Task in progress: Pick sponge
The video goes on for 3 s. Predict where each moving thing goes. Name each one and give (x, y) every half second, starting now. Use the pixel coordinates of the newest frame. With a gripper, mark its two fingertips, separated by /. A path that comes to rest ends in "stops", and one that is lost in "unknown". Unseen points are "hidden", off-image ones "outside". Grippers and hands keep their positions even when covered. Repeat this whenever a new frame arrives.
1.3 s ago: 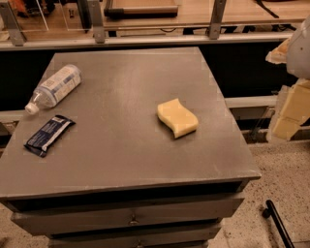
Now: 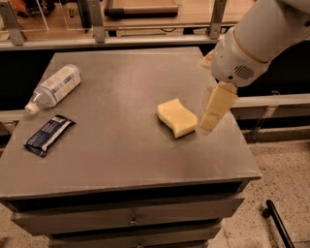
robot gripper: (203, 133)/(199, 65) (180, 136)/(181, 75) (172, 143)/(177, 87) (170, 146)/(177, 94) (169, 146)/(176, 100) (172, 138)/(178, 103) (175, 130)/(179, 107)

